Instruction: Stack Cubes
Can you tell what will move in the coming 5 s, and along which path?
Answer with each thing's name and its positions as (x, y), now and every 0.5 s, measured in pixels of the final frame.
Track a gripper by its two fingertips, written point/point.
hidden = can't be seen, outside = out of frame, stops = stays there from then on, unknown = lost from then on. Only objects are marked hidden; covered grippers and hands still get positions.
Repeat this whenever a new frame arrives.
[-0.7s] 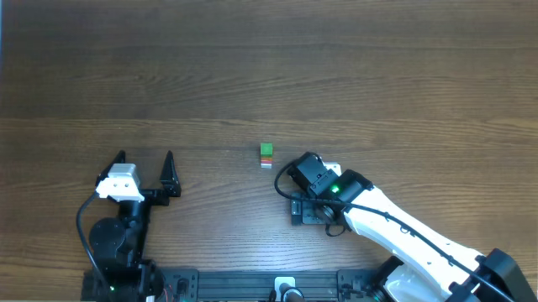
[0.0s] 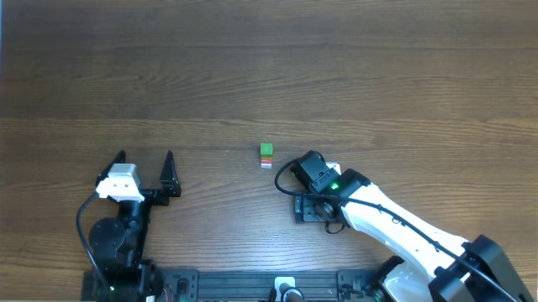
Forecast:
robot's right gripper: (304, 210)/(337, 210) (307, 210)/(330, 211) (315, 210)/(322, 211) (310, 194)/(316, 194) (277, 138)/(283, 138) (265, 144)/(272, 144) (264, 146)/(270, 146) (263, 145)/(270, 145) (263, 145)/(270, 145) (244, 142)/(284, 140) (347, 68)/(403, 67)

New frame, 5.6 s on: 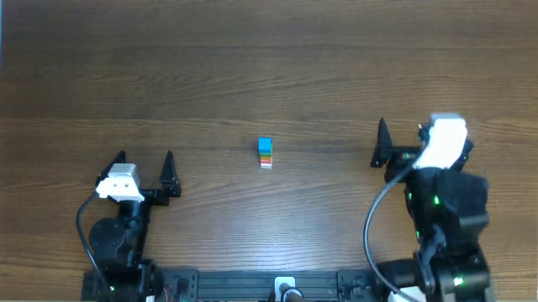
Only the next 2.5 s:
robot's right gripper: (383, 121)/(438, 121) (372, 146)/(422, 142) (364, 152)/(409, 149) (361, 155)/(406, 152) stops

